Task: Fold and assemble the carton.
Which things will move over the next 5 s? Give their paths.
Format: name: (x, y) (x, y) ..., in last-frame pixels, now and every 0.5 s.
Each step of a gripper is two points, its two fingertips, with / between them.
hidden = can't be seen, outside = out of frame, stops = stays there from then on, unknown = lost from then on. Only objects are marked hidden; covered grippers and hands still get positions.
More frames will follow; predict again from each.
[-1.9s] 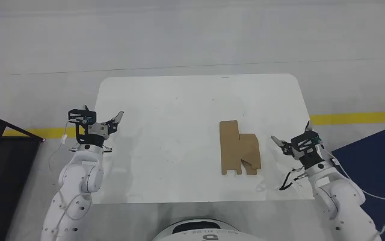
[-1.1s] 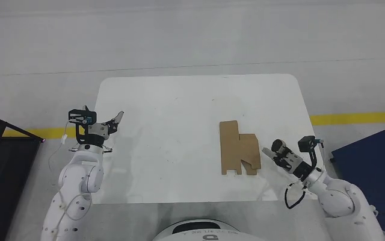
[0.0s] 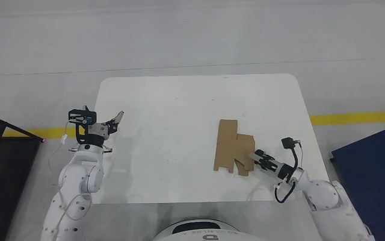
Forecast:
brown cardboard carton: (233, 148) (229, 142) (232, 129) (236, 113) (241, 92) (241, 83) (254, 60) (239, 64) (216, 77) (200, 86) (211, 79)
robot's right gripper: (249, 153)/(254, 154) (245, 153)/(245, 153) (263, 131)/(263, 130) (264, 127)/(264, 127) (271, 113)/(271, 113) (269, 108)/(269, 108) (251, 95)/(250, 96) (242, 89)/(242, 89) (240, 100)/(239, 100) (228, 110)/(228, 110) (235, 106)/(234, 106)

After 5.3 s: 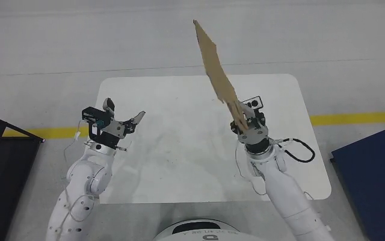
brown cardboard carton: (218, 75) (242, 63) (220, 68) (201, 74) (198, 76) (191, 79) (185, 81) (178, 90) (179, 104) (183, 119) (178, 112)
robot's left gripper: (108, 99)/(146, 113) (134, 99)/(154, 118) (162, 112)/(149, 114) (177, 102)/(167, 102) (181, 96)/(179, 96) (177, 100)/(170, 100) (177, 100)/(177, 100) (167, 101)/(167, 102) (179, 123)/(180, 124) (177, 119)/(177, 119) (171, 106)/(171, 107)
robot's right gripper: (239, 102)/(238, 102) (245, 94)/(245, 95) (223, 95)/(223, 96) (205, 102)/(205, 103) (203, 105)/(203, 105) (201, 106)/(201, 106) (196, 109)/(196, 109) (261, 89)/(246, 94) (257, 66)/(214, 92) (233, 73)/(198, 104) (247, 72)/(206, 100)

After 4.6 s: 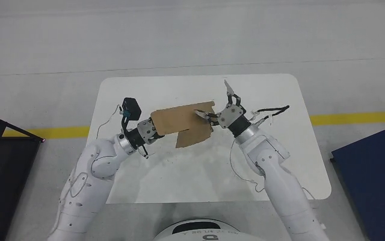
brown cardboard carton: (183, 122) (177, 110) (171, 97) (171, 97) (174, 105) (181, 108) (191, 105) (187, 118) (179, 126) (180, 128) (177, 130)
robot's left gripper: (176, 115)/(176, 115) (167, 104)/(167, 104) (161, 99)/(161, 99) (159, 105)/(159, 105) (161, 109)/(161, 109) (147, 95)/(145, 99) (132, 100)/(147, 124) (154, 114)/(164, 146) (166, 123)/(172, 149) (163, 121)/(168, 138) (168, 130)/(171, 147)
robot's right gripper: (227, 79)/(194, 111) (247, 72)/(206, 100) (229, 91)/(199, 125) (220, 100)/(200, 134) (200, 115)/(194, 130) (199, 121)/(199, 121) (202, 122)/(202, 122) (192, 137)/(192, 137) (186, 147)/(186, 148) stops

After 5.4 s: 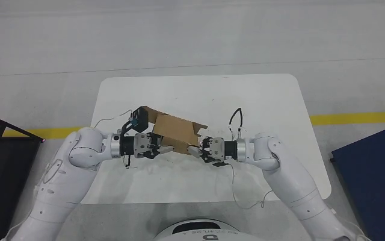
brown cardboard carton: (174, 132) (164, 123) (164, 118) (163, 113) (168, 110) (179, 110) (175, 110) (174, 106) stops
robot's left gripper: (173, 138)/(175, 151) (169, 131)/(169, 132) (165, 115)/(165, 114) (161, 107)/(161, 106) (165, 97)/(165, 97) (180, 97)/(180, 97) (173, 97)/(173, 96) (173, 98)/(172, 98) (175, 91)/(175, 91) (181, 92)/(181, 92) (177, 90)/(177, 89)
robot's right gripper: (187, 149)/(187, 149) (215, 110)/(203, 144) (231, 99)/(210, 135) (240, 95)/(219, 130) (217, 100)/(208, 133) (199, 113)/(199, 143) (203, 105)/(202, 136) (224, 98)/(214, 132) (216, 100)/(208, 133) (200, 101)/(192, 135) (217, 86)/(202, 120)

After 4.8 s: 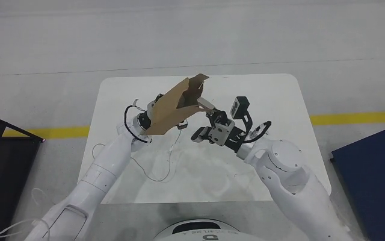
brown cardboard carton: (174, 105) (174, 105) (173, 105) (172, 105) (172, 103) (173, 102) (175, 104) (178, 107) (177, 110) (175, 115) (174, 115)
robot's left gripper: (182, 94)/(182, 93) (175, 89)/(175, 89) (178, 91)/(177, 91) (177, 91)/(177, 90) (176, 90)/(176, 90) (174, 88)/(174, 88) (179, 92)/(179, 92) (178, 92)/(178, 92) (180, 100)/(180, 99) stops
robot's right gripper: (200, 98)/(192, 131) (224, 86)/(211, 119) (196, 98)/(196, 132) (179, 103)/(185, 136) (176, 105)/(187, 136) (203, 83)/(198, 119) (196, 95)/(195, 132) (198, 95)/(196, 132) (191, 104)/(192, 138) (185, 108)/(191, 144) (203, 99)/(199, 139)

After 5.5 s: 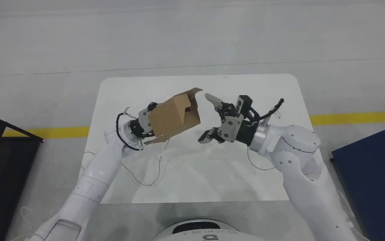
brown cardboard carton: (173, 116) (175, 127) (174, 131) (173, 132) (172, 132) (171, 132) (170, 133) (167, 133) (167, 131) (165, 122) (163, 117)
robot's left gripper: (176, 103)/(175, 103) (178, 115)/(178, 114) (177, 119)/(177, 118) (177, 118)/(176, 118) (174, 118)/(174, 118) (173, 118)/(173, 117) (172, 119)/(171, 118) (172, 119)/(172, 119) (169, 118)/(168, 118) (167, 116)/(167, 116) (161, 92)/(161, 91)
robot's right gripper: (207, 93)/(198, 135) (242, 72)/(207, 116) (210, 85)/(198, 107) (201, 90)/(188, 123) (187, 114)/(186, 116) (186, 123)/(184, 142) (186, 122)/(186, 158) (179, 126)/(182, 164) (187, 116)/(188, 158) (201, 109)/(197, 158) (245, 86)/(232, 133)

